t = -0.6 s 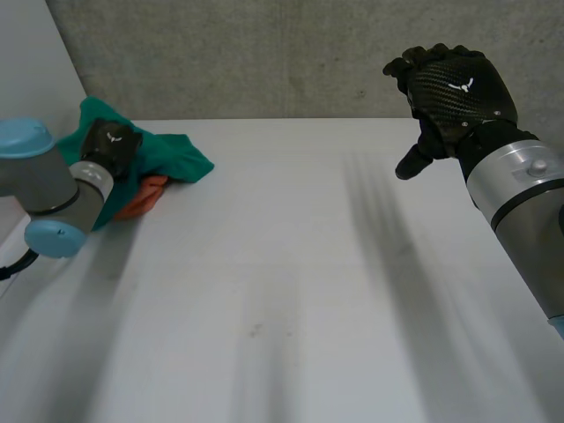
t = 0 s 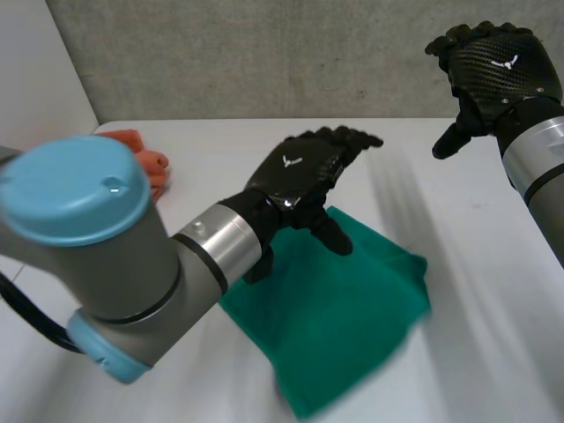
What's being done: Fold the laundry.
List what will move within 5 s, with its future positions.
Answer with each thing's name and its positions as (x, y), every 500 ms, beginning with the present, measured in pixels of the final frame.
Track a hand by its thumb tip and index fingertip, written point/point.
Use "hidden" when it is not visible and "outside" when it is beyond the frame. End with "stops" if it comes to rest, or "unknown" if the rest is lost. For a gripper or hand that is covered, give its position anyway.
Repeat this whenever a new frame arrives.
green towel: (328, 301) (326, 303) (324, 304) (324, 304) (337, 298) (315, 282) (293, 266) (285, 262) (283, 246) (307, 229) (306, 281)
left robot hand: (345, 249)/(380, 143) (288, 290)/(332, 205) (230, 330)/(284, 268) (240, 323)/(285, 272) (255, 293)/(292, 259) (238, 266)/(264, 236) (221, 239)/(236, 213) (220, 234)/(232, 210) (217, 238)/(228, 214) (205, 247)/(215, 223) (202, 282)/(216, 251)
right robot hand: (439, 153)/(428, 50) (440, 248)/(413, 159) (441, 342)/(397, 268) (429, 329)/(399, 274) (427, 292)/(404, 255) (421, 277)/(394, 226) (415, 262)/(384, 197) (361, 325)/(337, 259) (347, 262)/(328, 208) (403, 175)/(374, 134) (410, 216)/(372, 157)

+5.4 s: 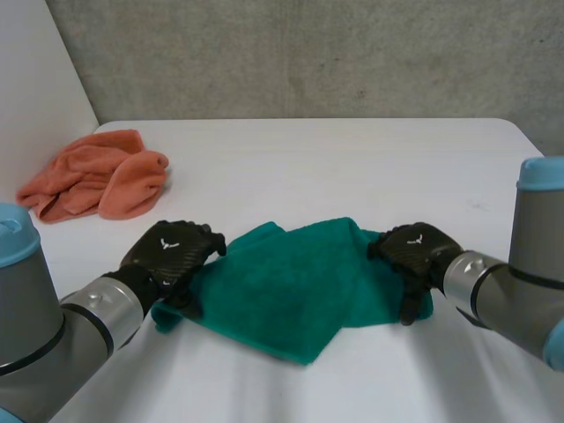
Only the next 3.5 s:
green towel: (295, 284) (292, 280) (265, 273) (239, 256) (220, 241) (234, 221) (306, 248) (324, 256)
left robot hand: (195, 313)/(222, 252) (190, 280)/(205, 239) (170, 205)/(179, 175) (157, 131)/(164, 104) (154, 102)/(161, 76) (150, 100)/(157, 75) (185, 209)/(194, 186) (196, 243)/(206, 222)
right robot hand: (406, 320)/(370, 255) (406, 302)/(377, 256) (409, 291)/(381, 237) (345, 320)/(321, 253) (269, 322)/(256, 272) (336, 253)/(314, 216) (376, 217)/(345, 185) (411, 243)/(379, 179)

